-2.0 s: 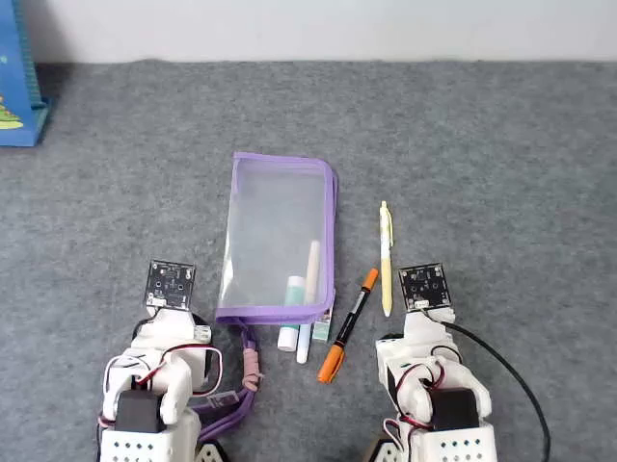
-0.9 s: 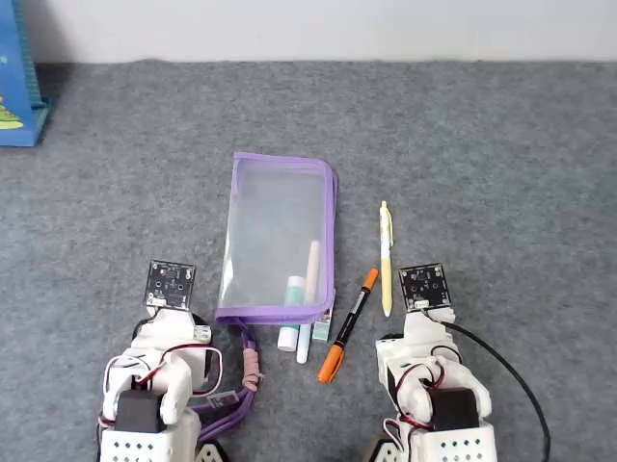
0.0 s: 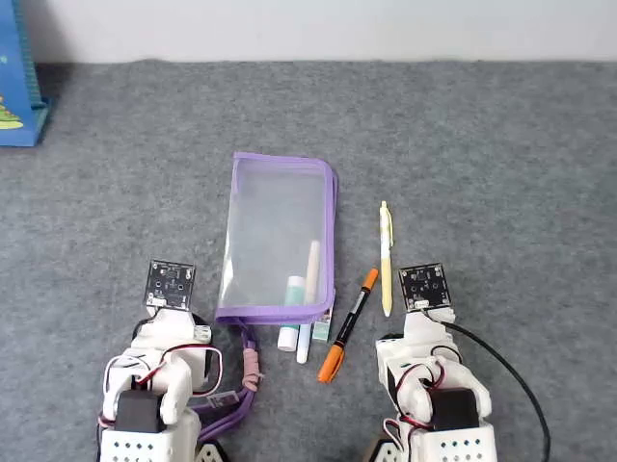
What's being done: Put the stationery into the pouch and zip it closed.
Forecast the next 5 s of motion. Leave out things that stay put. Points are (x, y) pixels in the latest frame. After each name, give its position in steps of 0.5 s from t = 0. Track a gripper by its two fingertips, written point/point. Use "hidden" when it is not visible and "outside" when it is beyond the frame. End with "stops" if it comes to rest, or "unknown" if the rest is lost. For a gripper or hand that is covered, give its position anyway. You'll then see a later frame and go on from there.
left gripper: (180, 330)/(190, 330) (180, 330)/(190, 330) (180, 330)/(190, 330) (180, 330)/(190, 330) (180, 330)/(190, 330) (157, 335)/(166, 334) (128, 340)/(137, 338) (104, 345)/(114, 342) (104, 345)/(114, 342) (124, 334)/(134, 332) (173, 307)/(184, 306)
right gripper: (397, 342)/(408, 341) (389, 343)/(399, 341) (396, 301)/(406, 298) (345, 300)/(354, 297) (315, 318)/(335, 308) (291, 335)/(315, 322) (268, 351)/(293, 337) (248, 363)/(273, 349) (246, 361)/(265, 352) (254, 345)/(269, 338) (266, 329)/(282, 320)

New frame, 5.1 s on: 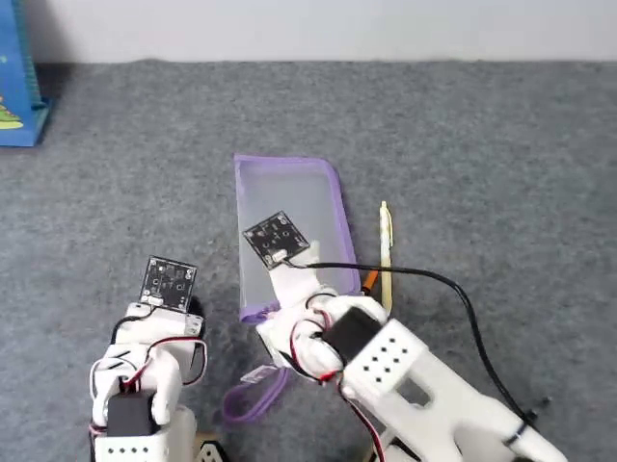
purple mesh zipper pouch: (293, 236) (298, 235) (304, 234) (303, 231) (303, 229) (298, 227) (290, 225) (270, 219) (245, 221) (227, 228) (220, 231)
left gripper: (183, 301)/(194, 301) (188, 304)/(242, 309) (201, 303)/(259, 315) (212, 302)/(267, 315) (217, 301)/(269, 312) (214, 293)/(250, 300) (209, 284)/(226, 286) (193, 274)/(201, 273) (170, 270)/(178, 269) (154, 262)/(162, 259) (153, 245)/(162, 244)
right gripper: (269, 325)/(284, 317) (271, 322)/(287, 313) (270, 320)/(288, 312) (270, 322)/(288, 313) (270, 322)/(288, 313) (277, 316)/(296, 308) (286, 309)/(305, 301) (313, 286)/(331, 278) (334, 268)/(368, 260) (338, 266)/(386, 258) (347, 265)/(395, 259)

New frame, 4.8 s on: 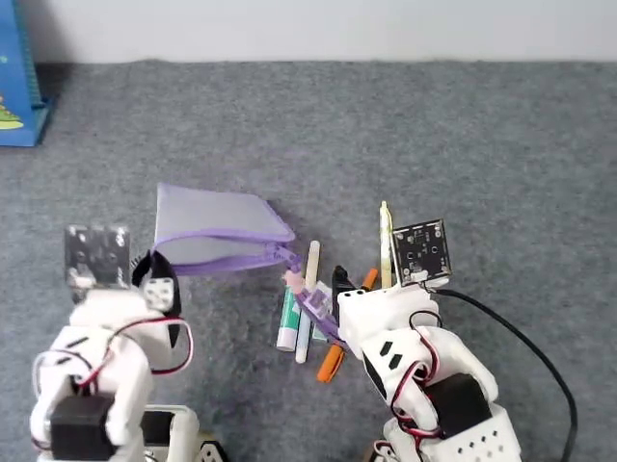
yellow pen: (387, 258) (387, 258) (387, 258) (387, 258) (387, 267) (389, 270) (373, 287) (347, 285) (314, 247) (280, 209) (267, 232)
left gripper: (148, 253)/(156, 250) (160, 234)/(170, 234) (163, 234)/(173, 235) (152, 244)/(162, 244) stops
right gripper: (338, 267)/(390, 260) (360, 264)/(403, 258) (372, 258)/(408, 251) (371, 228)/(401, 224) (375, 234)/(395, 231) (381, 227)/(396, 226) (363, 234)/(381, 230) (339, 235)/(359, 227) (313, 213)/(336, 204) (288, 192)/(313, 180) (259, 205)/(292, 184)

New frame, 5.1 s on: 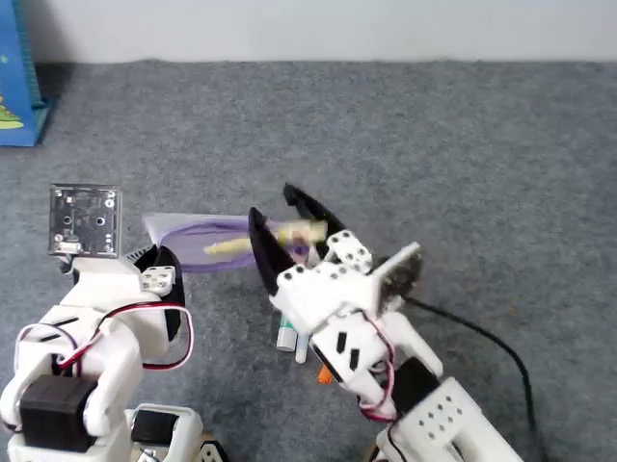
purple mesh zipper pouch: (221, 241) (221, 241) (221, 241) (221, 241) (221, 241) (221, 239) (224, 230) (226, 224) (226, 224) (227, 226) (222, 224)
yellow pen: (265, 240) (248, 240) (248, 240) (248, 240) (248, 240) (248, 237) (249, 230) (251, 225) (251, 225) (251, 224) (245, 222)
orange and black marker: (348, 326) (348, 326) (348, 326) (348, 326) (361, 326) (379, 301) (345, 243) (294, 197) (267, 189) (242, 218) (233, 223)
left gripper: (153, 245)/(163, 245) (153, 245)/(163, 245) (153, 245)/(163, 245) (153, 245)/(163, 245) (153, 245)/(163, 245) (153, 240)/(163, 240) (160, 229)/(170, 229) (165, 221)/(174, 222) (165, 221)/(174, 222) (166, 224)/(176, 225) (151, 226)/(162, 225)
right gripper: (254, 209)/(287, 187) (328, 229)/(356, 225) (347, 266)/(377, 264) (355, 292)/(384, 294) (365, 290)/(383, 293) (379, 256)/(397, 258) (349, 208)/(370, 204) (301, 175)/(325, 167) (273, 174)/(297, 167) (259, 190)/(297, 167) (338, 221)/(369, 217)

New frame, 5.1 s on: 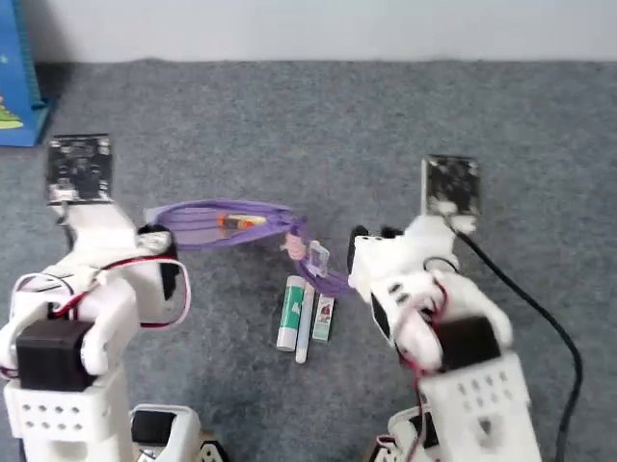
purple mesh zipper pouch: (221, 223) (218, 224) (215, 224) (213, 224) (213, 224) (213, 225) (214, 226) (214, 227) (215, 228) (205, 228) (188, 229)
orange and black marker: (232, 222) (231, 222) (230, 222) (229, 221) (229, 221) (229, 221) hidden (232, 224) (235, 226) hidden (215, 225)
pale green eraser: (324, 314) (331, 313) (338, 312) (350, 310) (330, 264) (250, 200) (201, 181) (206, 204) (211, 216) (212, 228) (204, 226)
left gripper: (148, 226)/(158, 225) (143, 227)/(154, 227) (139, 228)/(149, 228) (136, 229)/(147, 229) (136, 229)/(147, 229) (136, 229)/(147, 229) (137, 230)/(148, 230) (138, 230)/(148, 230) (139, 231)/(148, 231) (129, 232)/(139, 231) (114, 234)/(124, 232)
right gripper: (359, 228)/(387, 229) (349, 257)/(373, 257) (339, 286)/(359, 285) (340, 297)/(360, 295) (316, 254)/(340, 246) (234, 201)/(261, 185) (187, 182)/(212, 165) (190, 204)/(218, 182) (195, 210)/(220, 191) (236, 199)/(244, 194) (304, 214)/(317, 207)

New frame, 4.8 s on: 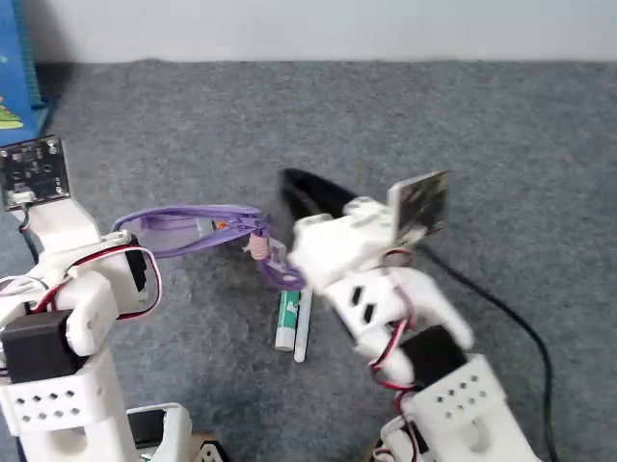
pale green eraser: (204, 226) (202, 226) (202, 226) (202, 226) (202, 226) (202, 226) hidden (202, 228) hidden (189, 238) (189, 238)
cream and pale blue pen: (306, 301) (306, 301) (319, 302) (332, 303) (336, 293) (291, 273) (238, 236) (209, 197) (188, 216) (186, 232) (191, 229)
right gripper: (284, 181)/(289, 172) (333, 265)/(359, 258) (333, 260)/(355, 255) (334, 255)/(351, 252) (326, 237)/(343, 232) (280, 218)/(299, 208) (241, 201)/(262, 184) (216, 168)/(237, 152) (201, 179)/(230, 157) (260, 192)/(297, 180) (311, 221)/(349, 223)

